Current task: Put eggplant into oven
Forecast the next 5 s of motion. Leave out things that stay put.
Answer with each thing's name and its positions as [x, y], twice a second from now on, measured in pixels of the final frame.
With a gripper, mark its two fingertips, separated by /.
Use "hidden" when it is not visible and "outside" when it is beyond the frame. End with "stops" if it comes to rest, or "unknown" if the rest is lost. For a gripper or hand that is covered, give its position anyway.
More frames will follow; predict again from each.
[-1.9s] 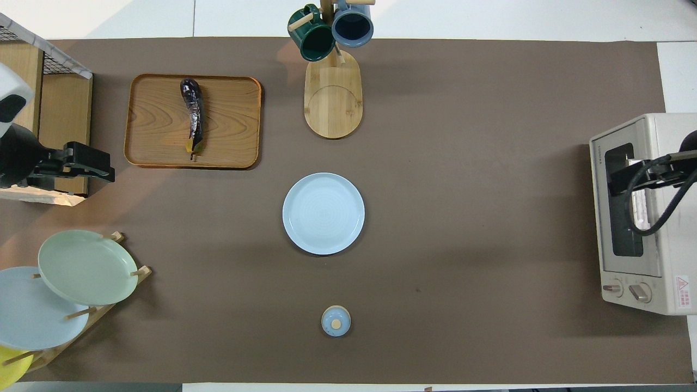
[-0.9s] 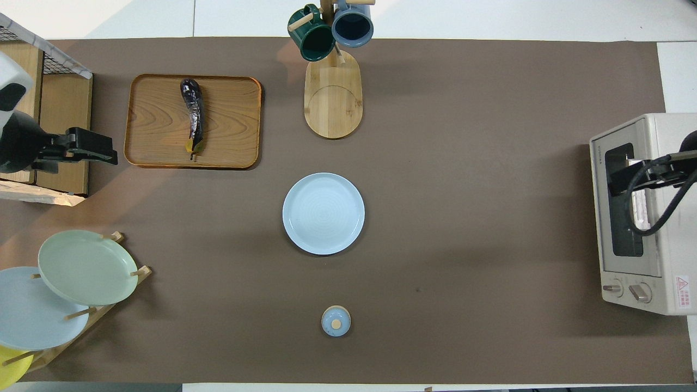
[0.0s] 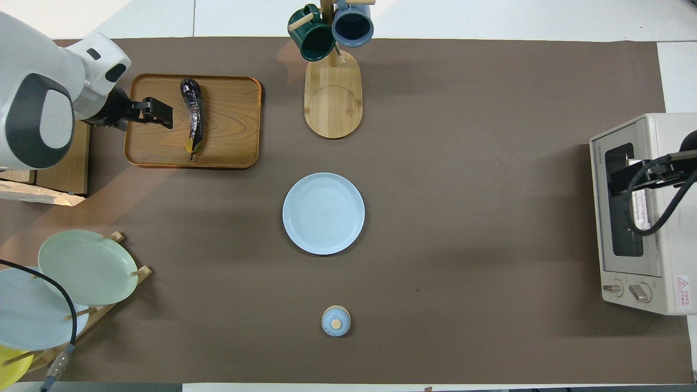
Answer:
dark purple eggplant: [194, 115] [194, 115] [194, 115] [195, 115] [198, 115] [201, 123] [258, 168] [313, 204] [325, 210] [328, 211] [332, 211]
toaster oven door: [624, 199] [624, 199] [624, 199] [624, 199] [624, 199] [623, 199] [614, 198] [586, 201] [572, 203] [569, 204] [566, 205]
robot's left gripper: [172, 119]/[131, 121] [201, 116]/[164, 117] [213, 119]/[179, 120] [212, 124]/[184, 124] [203, 125]/[193, 124] [201, 138]/[189, 138] [270, 181]/[258, 182] [314, 208]/[303, 208] [324, 213]/[313, 213] [326, 206]/[289, 207] [202, 159]/[157, 160]
robot's right gripper: [673, 181]/[615, 189] [686, 187]/[627, 193] outside/[648, 194] [667, 182]/[647, 186] [649, 191]/[648, 192] [638, 195]/[638, 195] [618, 195]/[618, 195] [557, 191]/[556, 191] [523, 195]/[523, 195] [505, 190]/[500, 191] [432, 176]/[404, 184]

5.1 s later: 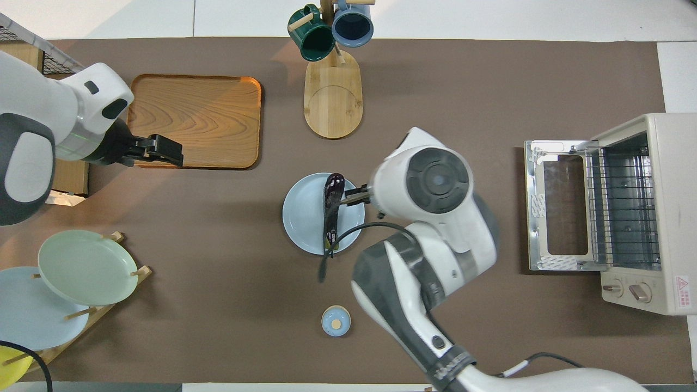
dark purple eggplant: [332, 211] [332, 211] [327, 210] [359, 192] hidden hidden hidden hidden hidden hidden hidden
light blue plate: [323, 213] [323, 213] [319, 212] [352, 194] hidden hidden [602, 183] [608, 187] [607, 187] hidden [615, 188]
robot's left gripper: [179, 158]/[134, 158] [138, 175]/[86, 175] [118, 175]/[62, 175] [118, 188]/[63, 188] [115, 184]/[58, 184] [114, 183]/[58, 184] [100, 179]/[42, 181] stops
robot's right gripper: [397, 186]/[367, 193] [308, 197]/[278, 200] [296, 210]/[273, 212] [315, 198]/[315, 199] [422, 176]/[421, 177] [551, 199]/[550, 200] [581, 209]/[580, 209] [584, 205]/[575, 209] [541, 192]/[540, 192] [518, 196]/[518, 196] [515, 203]/[515, 203]

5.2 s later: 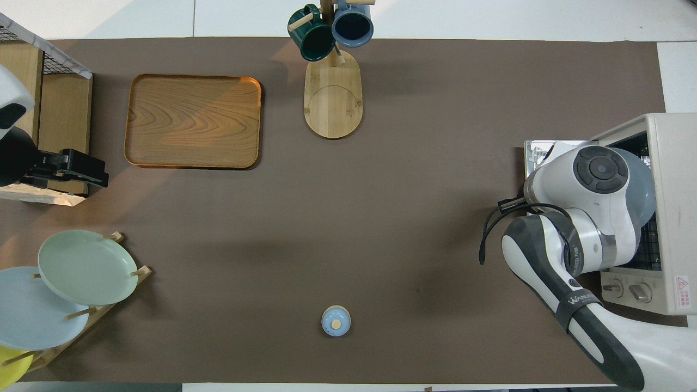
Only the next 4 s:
toaster oven door: [565, 205] [566, 205] [588, 201] [615, 199] [624, 199] stops
robot's right gripper: [515, 205]/[515, 205] [521, 208]/[520, 208] [558, 186]/[558, 186] [627, 179]/[622, 182] [650, 172]/[608, 187] [664, 172]/[606, 181] [670, 180]/[613, 186] [670, 185]/[612, 192] [677, 186]/[617, 189]

